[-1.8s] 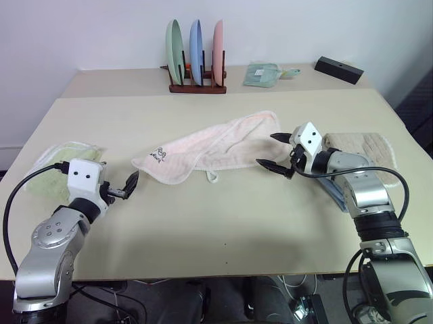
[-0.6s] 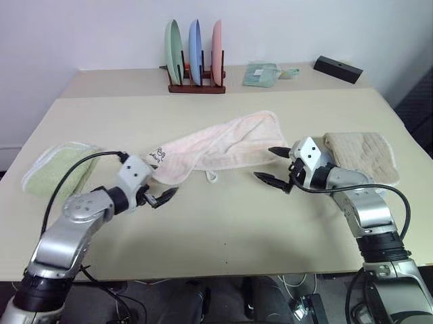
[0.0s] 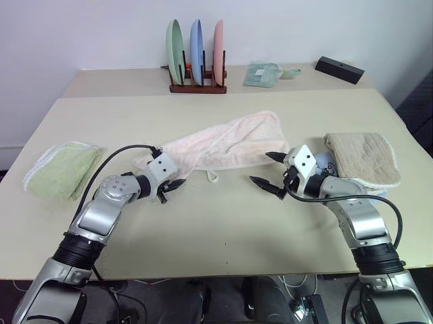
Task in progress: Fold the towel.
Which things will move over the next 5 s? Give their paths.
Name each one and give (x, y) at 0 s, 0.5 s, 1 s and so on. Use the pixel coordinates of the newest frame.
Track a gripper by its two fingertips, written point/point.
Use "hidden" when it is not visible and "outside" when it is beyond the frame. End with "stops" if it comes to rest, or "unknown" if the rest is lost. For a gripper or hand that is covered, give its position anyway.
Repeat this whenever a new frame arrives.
pink towel: (215, 148) (218, 146) (199, 166) (192, 174) (192, 173) (194, 143) (193, 86) (197, 148) (200, 184) (199, 181) (198, 178)
left gripper: (176, 172)/(186, 180) (163, 161)/(167, 164) (137, 194)/(141, 196) (128, 204)/(132, 206) (129, 201)/(133, 203) (106, 124)/(109, 126) (89, 90)/(93, 93) (101, 155)/(105, 157) (109, 181)/(114, 184) (101, 169)/(118, 177) (93, 158)/(121, 170)
right gripper: (265, 154)/(249, 177) (266, 151)/(250, 174) (266, 142)/(257, 169) (264, 131)/(260, 161) (262, 132)/(263, 148) (276, 95)/(277, 99) (296, 65)/(296, 70) (296, 131)/(298, 136) (292, 159)/(292, 166) (300, 140)/(293, 157) (308, 120)/(293, 148)

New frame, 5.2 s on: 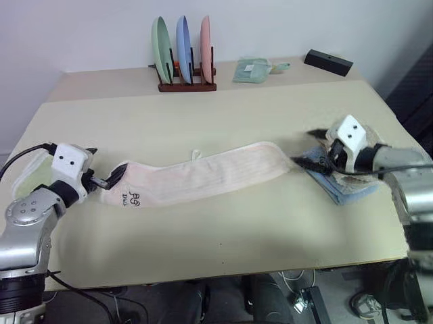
pink towel: (198, 178) (198, 178) (198, 178) (216, 173) (196, 180) (195, 181) (195, 181) (195, 181) (184, 180) (171, 178) (158, 176)
left gripper: (97, 149)/(128, 163) (154, 162)/(173, 186) (187, 182)/(202, 212) (181, 186)/(198, 214) (179, 178)/(196, 204) (175, 182)/(194, 207) (156, 186)/(178, 205) (144, 198)/(170, 211) (128, 189)/(148, 194) (115, 174)/(126, 176) (101, 159)/(104, 159)
right gripper: (306, 132)/(290, 157) (269, 186)/(265, 182) (274, 163)/(273, 160) (302, 152)/(300, 149) (221, 175)/(219, 178) (212, 178)/(205, 192) (221, 153)/(219, 156) (214, 165)/(212, 172) (220, 150)/(214, 170) (222, 150)/(216, 176) (225, 149)/(217, 182)

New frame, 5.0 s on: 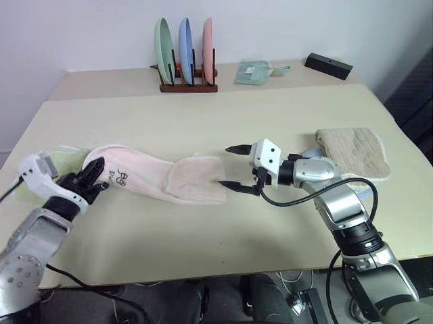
pink towel: (158, 176) (190, 178) (195, 180) (195, 180) (195, 180) (194, 181) (192, 182) (196, 180) (209, 179) (100, 176) (37, 175)
left gripper: (101, 159)/(104, 159) (198, 176)/(201, 178) (219, 194)/(222, 196) (200, 177)/(217, 194) (170, 148)/(173, 151) (179, 176)/(181, 178) (153, 171)/(163, 173) (184, 181)/(189, 180) (192, 183)/(195, 183) (98, 187)/(98, 186) (37, 188)/(35, 186)
right gripper: (225, 149)/(217, 182) (228, 152)/(220, 183) (230, 151)/(222, 182) (234, 151)/(225, 181) (221, 147)/(220, 151) (202, 180)/(200, 184) (223, 155)/(213, 179) (219, 153)/(210, 186) (221, 162)/(213, 195) stops

